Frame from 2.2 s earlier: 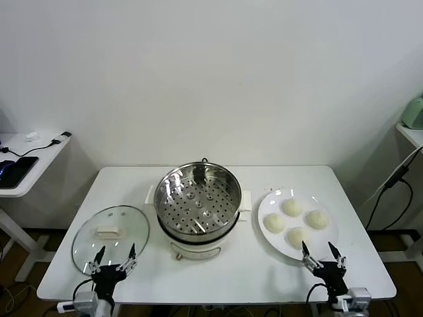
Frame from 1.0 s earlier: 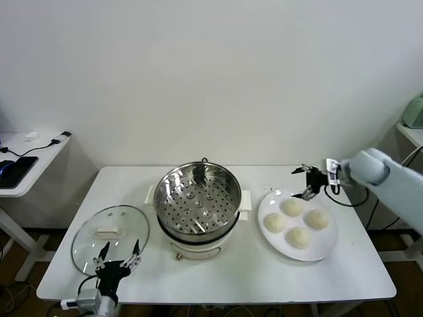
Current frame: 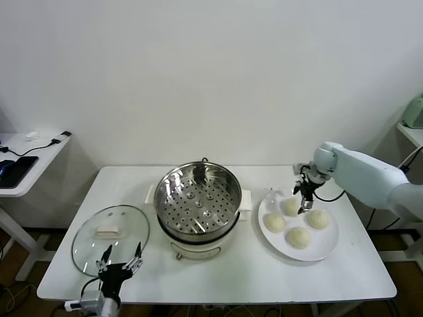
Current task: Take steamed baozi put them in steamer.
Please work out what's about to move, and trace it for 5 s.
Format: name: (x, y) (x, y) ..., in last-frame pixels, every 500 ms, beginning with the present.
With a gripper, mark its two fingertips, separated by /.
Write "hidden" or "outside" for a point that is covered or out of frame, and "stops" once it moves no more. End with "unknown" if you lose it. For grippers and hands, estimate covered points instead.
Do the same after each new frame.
white baozi: (292, 207) (291, 207) (291, 199) (254, 161) (216, 177) (207, 182) (205, 183) (202, 185) stops
robot's right gripper: (296, 196)/(300, 215) (293, 199)/(296, 215) (289, 185)/(293, 200) (239, 157)/(252, 172) (204, 176)/(223, 183) (197, 185)/(215, 189) (193, 181)/(215, 187) (218, 157)/(240, 169) (280, 179)/(293, 200) (286, 205)/(292, 227) (277, 212)/(279, 233)

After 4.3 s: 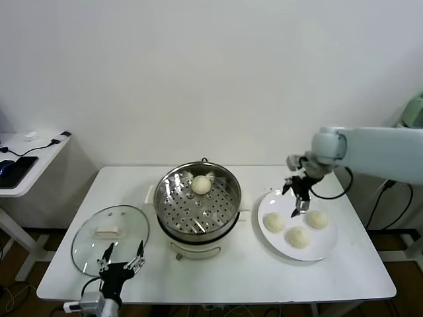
white baozi: (274, 223) (275, 218) (276, 214) (268, 205) (224, 174) (190, 188) (181, 196) (178, 199) stops
robot's right gripper: (287, 199)/(294, 221) (280, 210)/(284, 231) (276, 215)/(278, 232) (278, 188)/(280, 205) (224, 159)/(226, 177) (188, 184)/(190, 202) (180, 192)/(180, 210) (185, 180)/(187, 203) (257, 169)/(263, 192) (303, 204)/(309, 228) (305, 221)/(310, 245)

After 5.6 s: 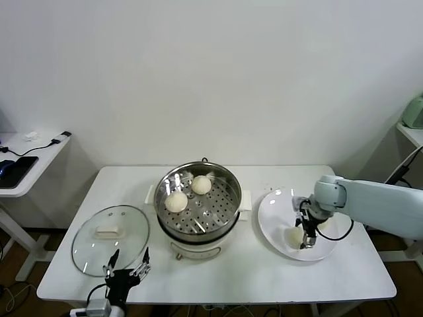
white baozi: (298, 237) (297, 227) (255, 188) (220, 189) (209, 203) (197, 218) (195, 221) stops
white baozi: (318, 219) (318, 219) (318, 219) (318, 219) (318, 219) (318, 219) (318, 219) (318, 219) (318, 219) (316, 215) (312, 204)
robot's left gripper: (117, 249)/(146, 247) (117, 249)/(146, 246) (116, 247)/(145, 245) (113, 249)/(142, 247) (112, 248)/(142, 246) (113, 248)/(143, 246) (113, 247)/(143, 245) (113, 251)/(143, 248) (112, 255)/(142, 253) stops
robot's right gripper: (299, 227)/(303, 249) (296, 218)/(301, 237) (250, 168)/(263, 186) (201, 207)/(224, 214) (190, 223)/(212, 225) (189, 216)/(216, 220) (238, 167)/(261, 183) (308, 182)/(320, 204) (319, 203)/(326, 224) (318, 209)/(323, 230) (315, 204)/(319, 220)

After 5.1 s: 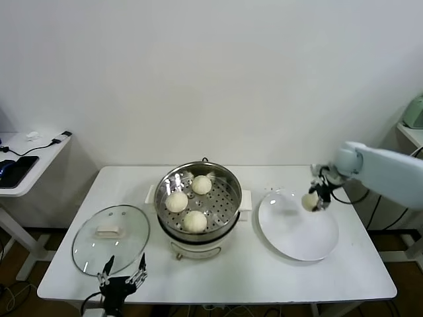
white baozi: (311, 202) (258, 171) (221, 192) (219, 203) stops
robot's left gripper: (113, 256)/(142, 254) (116, 250)/(145, 248) (115, 250)/(145, 248) (117, 250)/(146, 248) (115, 251)/(145, 248) (113, 248)/(143, 245) (104, 239)/(134, 237) (92, 232)/(125, 232) (78, 232)/(110, 236) (84, 231)/(102, 243) (94, 223)/(104, 236)
robot's right gripper: (312, 197)/(315, 213) (260, 165)/(263, 183) (224, 185)/(227, 203) (222, 196)/(224, 214) (216, 190)/(219, 213) (218, 140)/(213, 163) (264, 122)/(246, 137) (313, 156)/(290, 163) (324, 208)/(299, 209) (322, 222)/(296, 223) (322, 229)/(297, 229)

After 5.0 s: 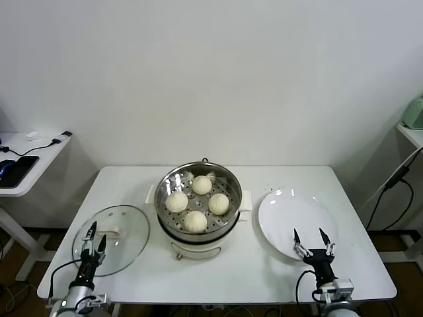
glass lid with white handle: (110, 240) (110, 240) (106, 239) (100, 235) (100, 210) (130, 193) (178, 193) (201, 197) (199, 198) stops
robot's left gripper: (94, 223)/(104, 236) (98, 218)/(106, 229) (102, 221)/(105, 225) (97, 221)/(98, 222) (78, 189)/(80, 190) (116, 171)/(117, 173) (167, 170)/(168, 172) (194, 173)/(195, 175) (194, 176)/(194, 177) (192, 177)/(192, 178) (190, 172)/(196, 185)

